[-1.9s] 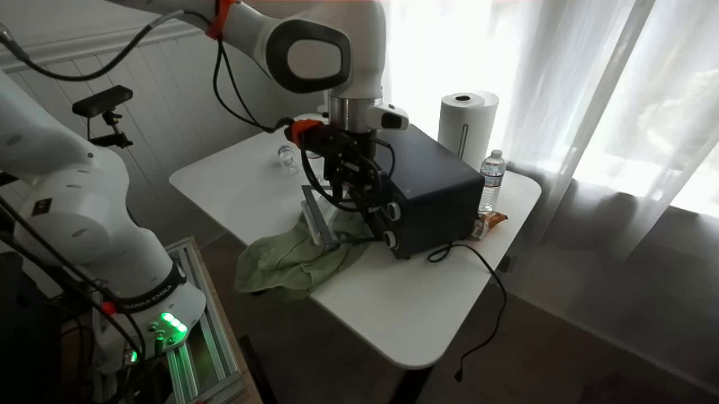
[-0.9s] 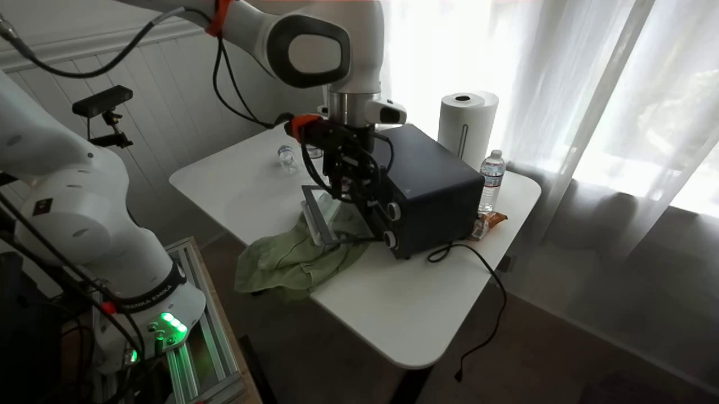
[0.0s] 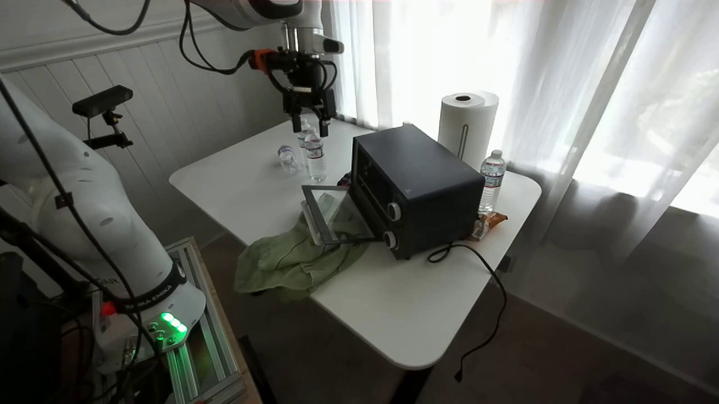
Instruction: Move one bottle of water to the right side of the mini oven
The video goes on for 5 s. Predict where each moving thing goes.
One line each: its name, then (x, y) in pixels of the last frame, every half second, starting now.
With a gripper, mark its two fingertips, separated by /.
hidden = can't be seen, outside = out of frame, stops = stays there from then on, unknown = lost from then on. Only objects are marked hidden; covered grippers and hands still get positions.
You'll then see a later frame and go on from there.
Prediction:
gripper: (324, 136)/(300, 133) (313, 122)/(289, 121) (314, 122)/(290, 121) (314, 119)/(290, 119) (317, 111)/(293, 111) (312, 113)/(289, 113) (318, 120)/(296, 119) (324, 126)/(303, 124) stops

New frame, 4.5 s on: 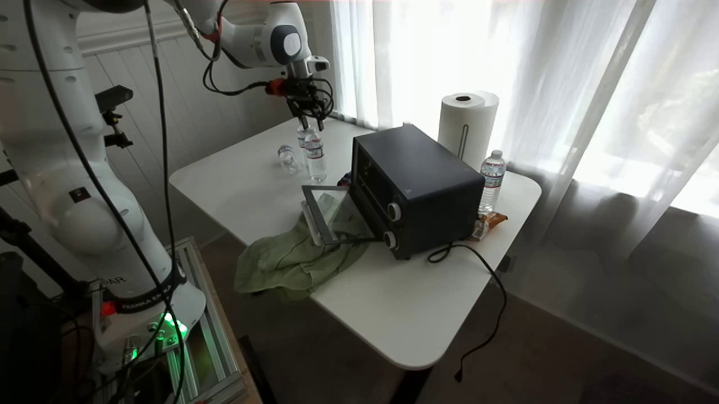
clear plastic water bottle: (315, 156) (315, 156) (315, 156) (314, 157) (311, 156) (303, 145) (292, 127) (295, 112) (316, 111) (341, 126) (360, 150)
gripper: (321, 130)/(307, 128) (323, 128)/(305, 127) (321, 132)/(304, 130) (317, 133)/(309, 133) (313, 136)/(305, 135) (307, 119)/(299, 119) (293, 96)/(285, 96) (292, 73)/(283, 73) (318, 69)/(310, 67) (345, 77)/(338, 74) (368, 111)/(362, 106)

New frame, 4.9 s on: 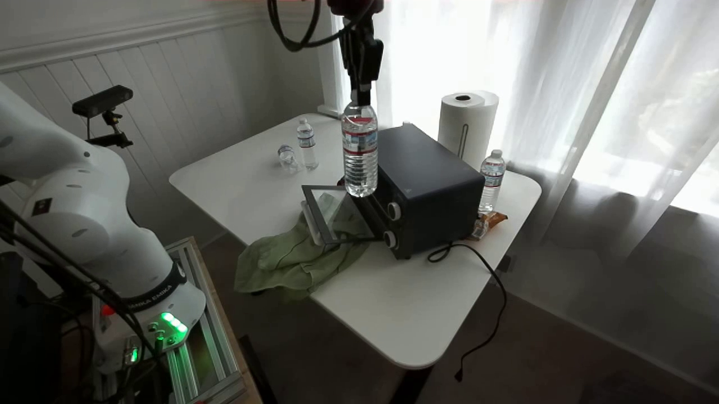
clear plastic water bottle: (359, 148) (363, 162) (367, 176) (382, 195) (397, 215) (414, 230) (432, 242) (449, 254) (454, 254) (456, 250) (457, 247)
gripper: (365, 106)/(359, 100) (374, 133)/(369, 126) (375, 137)/(370, 131) (388, 174)/(385, 165) (409, 194)/(406, 184) (420, 201)/(417, 191) (434, 223)/(431, 212) (458, 234)/(454, 224) (468, 229)/(464, 219) (469, 225)/(465, 215) (474, 223)/(467, 207)

